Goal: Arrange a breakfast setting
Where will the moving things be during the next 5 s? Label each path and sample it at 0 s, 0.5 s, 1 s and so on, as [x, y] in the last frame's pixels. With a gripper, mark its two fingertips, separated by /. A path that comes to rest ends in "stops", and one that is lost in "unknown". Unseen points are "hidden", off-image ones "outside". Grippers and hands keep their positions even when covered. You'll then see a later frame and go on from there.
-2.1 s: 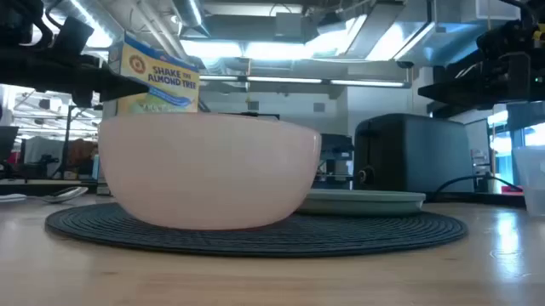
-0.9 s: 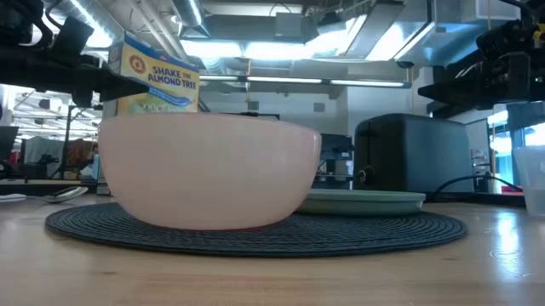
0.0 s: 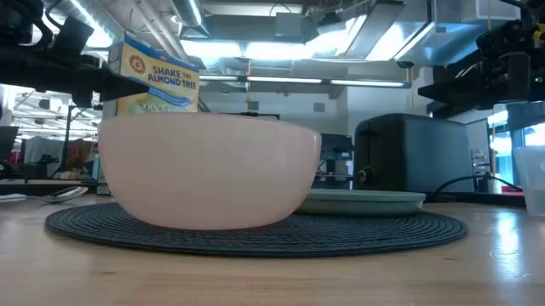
robot's left gripper: [152, 94]/[152, 94] [152, 94]/[152, 94] [152, 93]/[152, 93] [152, 75]/[152, 75] [152, 63]/[152, 59] [164, 36]/[167, 29] [157, 40]/[169, 32] [127, 55]/[144, 44] [103, 71]/[124, 68] [102, 78]/[123, 76] [101, 83]/[126, 79]
robot's right gripper: [418, 93]/[418, 93] [418, 93]/[418, 93] [419, 86]/[419, 86] [419, 79]/[419, 79] [398, 56]/[399, 62] [363, 43]/[375, 45] [356, 61]/[367, 67] [356, 56]/[367, 63] [356, 58]/[367, 66] [356, 62]/[367, 71] [355, 59]/[365, 69]

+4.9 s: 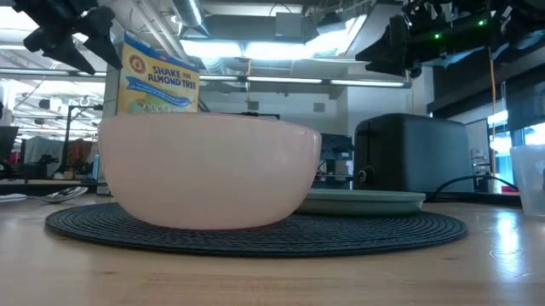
yellow and blue cereal box: [149, 122] [149, 122] [149, 122] [149, 122] [155, 122] [161, 120] [170, 120] [197, 109] [208, 90] [205, 83] [219, 15]
round dark woven placemat: [256, 229] [256, 229] [256, 229] [256, 229] [256, 229] [256, 229] [256, 229] [256, 229] [267, 241] stops
robot's left gripper: [101, 79]/[125, 75] [98, 100]/[124, 99] [103, 111]/[131, 112] [105, 124]/[134, 125] [124, 131]/[149, 129] [138, 123]/[161, 119] [150, 131]/[169, 128] [174, 115]/[183, 110] [194, 81]/[194, 77] [195, 68]/[197, 63] [195, 24]/[193, 14]
robot's right gripper: [355, 59]/[365, 69] [355, 61]/[364, 71] [354, 57]/[363, 67] [354, 58]/[363, 68] [354, 60]/[364, 69] [355, 63]/[364, 71] [354, 60]/[362, 70] [349, 42]/[352, 55] [297, 72]/[304, 81] [276, 89]/[286, 101] [272, 42]/[272, 60]

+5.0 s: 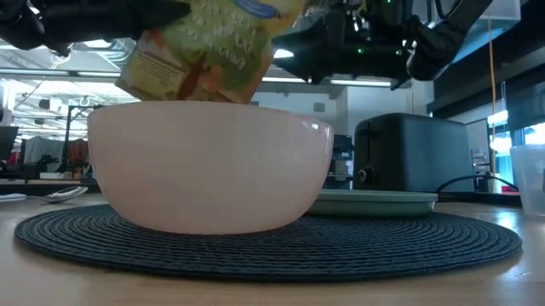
yellow and blue cereal box: [219, 15] [229, 45] [240, 75] [250, 99] [258, 95] [267, 91] [284, 73] [292, 44] [290, 23] [281, 14] [271, 6]
robot's left gripper: [195, 24]/[193, 14] [196, 14]/[193, 3] [202, 47]/[200, 40] [198, 94]/[190, 91] [198, 118]/[190, 127] [196, 121]/[191, 131] [194, 120]/[195, 126] [204, 89]/[203, 87] [204, 62]/[194, 53] [220, 70]/[213, 74] [219, 69]/[223, 67]
robot's right gripper: [272, 42]/[272, 60] [248, 39]/[250, 55] [254, 69]/[256, 71] [292, 118]/[291, 111] [306, 116]/[301, 102] [312, 108]/[307, 93] [338, 83]/[328, 68] [353, 54]/[341, 36] [348, 43]/[340, 27] outside outside

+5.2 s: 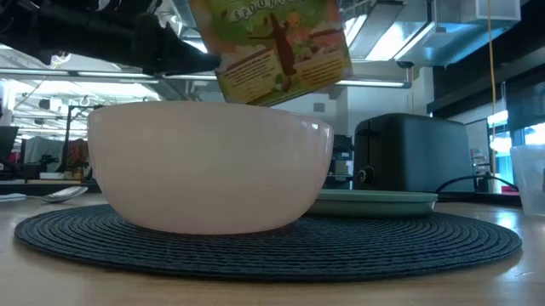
yellow and blue cereal box: [267, 3] [264, 0] [266, 0] [265, 8] [262, 25] [256, 54] [250, 83] [240, 102] [237, 109] [247, 103] [255, 99]
robot's left gripper: [218, 70]/[223, 68] [221, 59]/[225, 53] [220, 64]/[225, 58] [221, 54]/[224, 47] [217, 73]/[223, 73] [216, 104]/[221, 107] [214, 105]/[221, 106] [203, 121]/[215, 119] [209, 133]/[223, 130] [216, 122]/[227, 122] [220, 117]/[230, 118]
robot's right gripper: outside outside outside outside [293, 36]/[291, 44] [281, 88]/[279, 92] [283, 95]/[282, 101] [285, 105]/[297, 109] [288, 100]/[304, 110] [295, 9]/[298, 22] outside

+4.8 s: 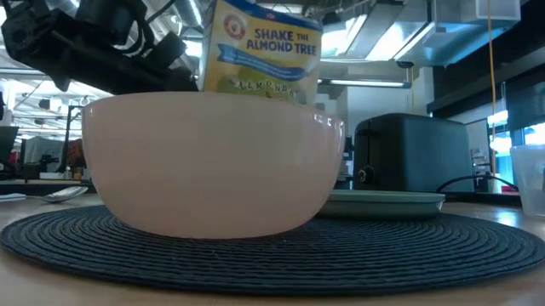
yellow and blue cereal box: [254, 99] [256, 99] [258, 94] [260, 80] [267, 80] [269, 87] [272, 94] [275, 98] [277, 99] stops
robot's left gripper: [219, 119]/[229, 119] [222, 116]/[231, 117] [224, 108]/[234, 109] [219, 72]/[229, 69] [211, 53]/[219, 43] [212, 70]/[223, 61] [211, 79]/[222, 72] [211, 79]/[222, 71] [211, 79]/[223, 71] [214, 81]/[227, 70] [228, 111]/[238, 106]
robot's right gripper: outside [263, 13]/[260, 19] [275, 31]/[274, 31] [280, 2]/[280, 2] [287, 6]/[287, 6] [275, 10]/[275, 10] [274, 29]/[274, 29] [285, 42]/[284, 42] [306, 41]/[294, 40] [309, 13]/[312, 18] [348, 3]/[354, 9]

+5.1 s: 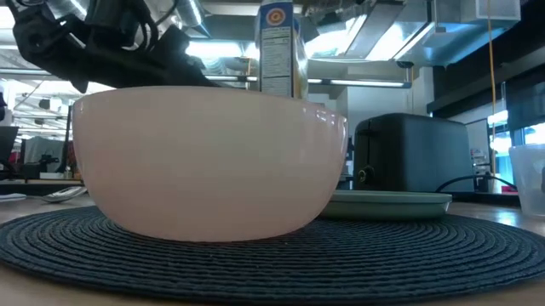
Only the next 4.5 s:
yellow and blue cereal box: [281, 100] [281, 100] [279, 100] [277, 100] [277, 100] [284, 98] [285, 94] [287, 65] [298, 36] [303, 14]
robot's left gripper: [229, 110]/[238, 104] [226, 111]/[237, 108] [226, 122]/[237, 124] [225, 128]/[237, 130] [227, 129]/[239, 132] [226, 131]/[238, 134] [226, 131]/[238, 134] [226, 131]/[238, 134] [231, 121]/[238, 120] [237, 56]/[225, 40]
robot's right gripper: [351, 4]/[358, 8] [312, 56]/[333, 63] [273, 75]/[314, 85] [257, 93]/[300, 96] [259, 104]/[303, 106] [274, 99]/[318, 102] [279, 109]/[309, 111] [283, 78]/[304, 79] [296, 19]/[304, 29] outside/[335, 2]

